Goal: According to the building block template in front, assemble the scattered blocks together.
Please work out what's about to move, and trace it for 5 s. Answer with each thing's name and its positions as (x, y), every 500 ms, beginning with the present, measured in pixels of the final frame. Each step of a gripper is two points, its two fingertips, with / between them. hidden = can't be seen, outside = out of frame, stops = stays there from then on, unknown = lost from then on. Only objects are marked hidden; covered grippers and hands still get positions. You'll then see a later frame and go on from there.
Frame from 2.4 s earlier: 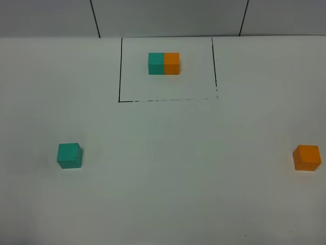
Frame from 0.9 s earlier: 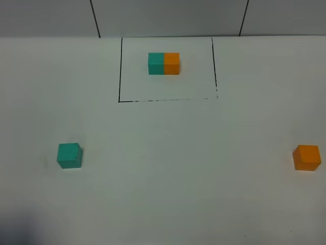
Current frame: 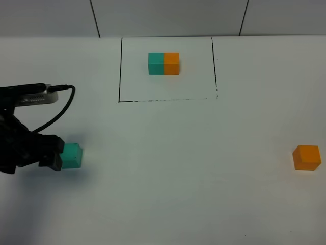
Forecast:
teal cube: (70, 156) (70, 156) (70, 156) (70, 156) (69, 159) (106, 141) (153, 122) (169, 123) stops
left gripper: (58, 169)/(11, 172) (74, 159)/(29, 160) (85, 156)/(43, 158) (86, 160)/(54, 161) (80, 163)/(56, 159) (111, 149)/(100, 137) (153, 133)/(150, 118) (168, 134)/(168, 117) (167, 135)/(168, 117) (164, 133)/(164, 115) (138, 111)/(133, 96)

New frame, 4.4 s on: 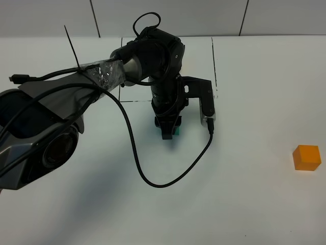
left gripper: (168, 135)/(168, 117) (141, 114)/(137, 98) (115, 92)/(106, 79) (94, 75)/(81, 64) outside outside outside outside outside outside outside

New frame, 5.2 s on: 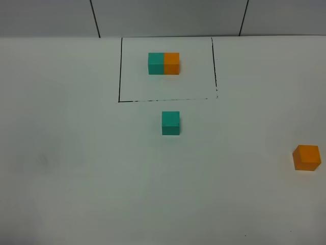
orange cube: (307, 158) (307, 158) (307, 158) (307, 158) (307, 158) (307, 158) (307, 158) (307, 158) (304, 158) (280, 147) (234, 122)
right gripper: outside outside outside outside outside (290, 154)/(325, 153) (286, 157)/(325, 156) (284, 163)/(324, 161) (289, 166)/(320, 163) (277, 155)/(291, 148) (238, 132)/(235, 117)

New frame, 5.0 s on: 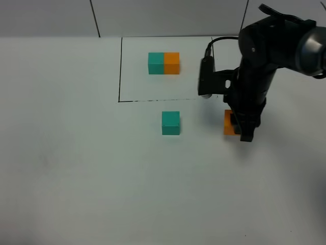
orange cube: (234, 122) (205, 117) (195, 122) (192, 122) stops
right gripper: (238, 132)/(235, 117) (211, 126)/(207, 112) (200, 131)/(197, 116) (197, 131)/(194, 117) (194, 132)/(192, 117) (194, 132)/(192, 117) (193, 137)/(191, 115) (227, 85)/(239, 79) outside outside outside

